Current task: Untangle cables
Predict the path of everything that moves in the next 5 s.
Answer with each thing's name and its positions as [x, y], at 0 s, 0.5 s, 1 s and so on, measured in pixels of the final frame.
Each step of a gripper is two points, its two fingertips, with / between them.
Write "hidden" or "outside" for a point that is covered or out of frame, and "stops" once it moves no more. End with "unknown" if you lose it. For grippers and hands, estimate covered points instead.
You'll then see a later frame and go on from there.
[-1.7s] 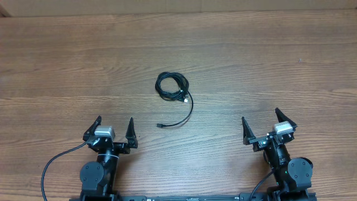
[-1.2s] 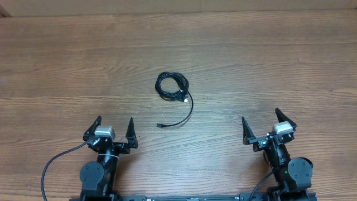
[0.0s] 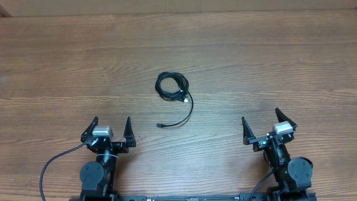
robot's left gripper: [98, 118]/[128, 118] [98, 118]/[128, 118] [98, 118]/[128, 118] [98, 118]/[128, 118] [98, 118]/[128, 118] [98, 118]/[128, 118] [105, 116]/[134, 119] [99, 128]/[134, 142] [126, 94]/[153, 102] [149, 89]/[149, 89] [153, 91]/[154, 91]
robot's right gripper: [245, 118]/[275, 110] [245, 118]/[275, 110] [245, 118]/[275, 110] [245, 118]/[275, 110] [245, 118]/[275, 110] [245, 118]/[275, 110] [237, 123]/[264, 110] [248, 142]/[280, 119] [234, 114]/[257, 94] [217, 93]/[237, 103] [218, 85]/[238, 96]

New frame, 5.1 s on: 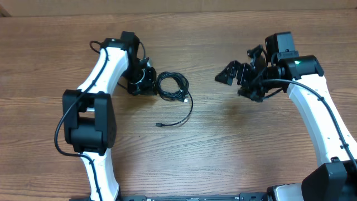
coiled black cable bundle: [174, 92] [174, 92] [174, 92] [175, 95] [175, 95] [175, 95] [176, 94] [174, 101] [184, 117] [184, 116] [182, 119]
robot's left gripper: [157, 93]/[157, 93] [155, 91]/[157, 90] [153, 91]/[158, 89] [158, 95]/[165, 93] [155, 91]/[170, 86] [156, 88]/[175, 82] [159, 92]/[165, 90] [164, 96]/[165, 96] [178, 103]/[182, 106] [177, 106]/[182, 108] [180, 106]/[180, 106]
robot's right gripper: [218, 78]/[238, 90] [224, 68]/[245, 79] [218, 72]/[237, 82] [201, 85]/[221, 93] [186, 77]/[207, 87] [194, 76]/[216, 86] [201, 79]/[224, 89] [191, 90]/[214, 99] [194, 109]/[217, 117] [195, 109]/[214, 116] [201, 111]/[209, 113]

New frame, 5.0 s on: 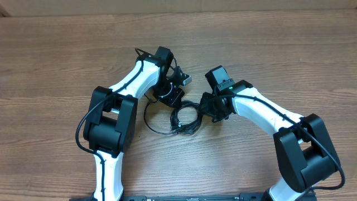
coiled black cable bundle: [182, 119] [180, 118] [176, 118] [172, 120] [172, 121] [170, 120] [169, 108] [168, 101] [170, 103] [173, 107] [176, 110]
robot's left gripper: [180, 106]/[180, 106] [178, 105]/[178, 105] [178, 104]/[178, 104] [172, 101]/[178, 105] [187, 125]/[194, 130] [184, 124]/[187, 126] [181, 112]/[181, 112] [172, 97]/[172, 97] [175, 100]/[175, 100] [175, 102]/[175, 102] [174, 103]/[174, 103]
robot's right gripper: [201, 111]/[209, 113] [206, 110]/[209, 110] [196, 120]/[201, 121] [203, 125]/[211, 127] [208, 121]/[217, 123] [208, 121]/[217, 123] [195, 115]/[204, 117] [183, 104]/[187, 105] [178, 100]/[182, 100] [182, 99]/[182, 99] [194, 104]/[194, 104]

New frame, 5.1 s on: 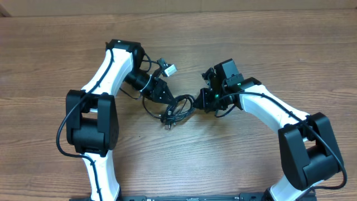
robot's left gripper: [175, 103]/[175, 103] [182, 111]/[185, 112] [181, 118]/[189, 123] [182, 124]/[183, 124] [180, 117]/[180, 117] [181, 118]/[181, 118] [181, 117]/[181, 117] [181, 115]/[183, 116] [175, 110]/[183, 113] [174, 107]/[182, 109] [168, 105]/[176, 108]
robot's right gripper: [196, 105]/[196, 105] [199, 108]/[199, 108] [199, 109]/[199, 109] [199, 109]/[199, 109] [195, 106]/[201, 108] [192, 108]/[197, 110] [189, 109]/[195, 112] [188, 113]/[192, 114] [195, 115]/[198, 116] [195, 116]/[199, 117] [197, 113]/[199, 114]

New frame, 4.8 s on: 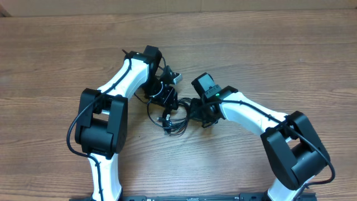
coiled black cable bundle: [175, 117] [176, 117] [176, 117] [175, 117] [175, 117] [176, 117] [176, 116] [178, 114] [189, 108] [192, 105] [193, 103]
robot's left gripper: [170, 106]/[177, 108] [168, 107]/[176, 110] [169, 107]/[176, 109] [168, 107]/[176, 110] [168, 107]/[176, 110] [168, 107]/[177, 110] [162, 102]/[172, 105] [161, 101]/[170, 104] [155, 100]/[167, 103] stops
robot's right gripper: [194, 116]/[196, 117] [193, 112]/[199, 113] [192, 107]/[201, 108] [192, 111]/[203, 112] [193, 108]/[205, 108] [199, 110]/[211, 109] [197, 110]/[212, 107] [197, 112]/[213, 107] [229, 103]/[249, 103] [236, 93]/[262, 93] [223, 89]/[248, 86]

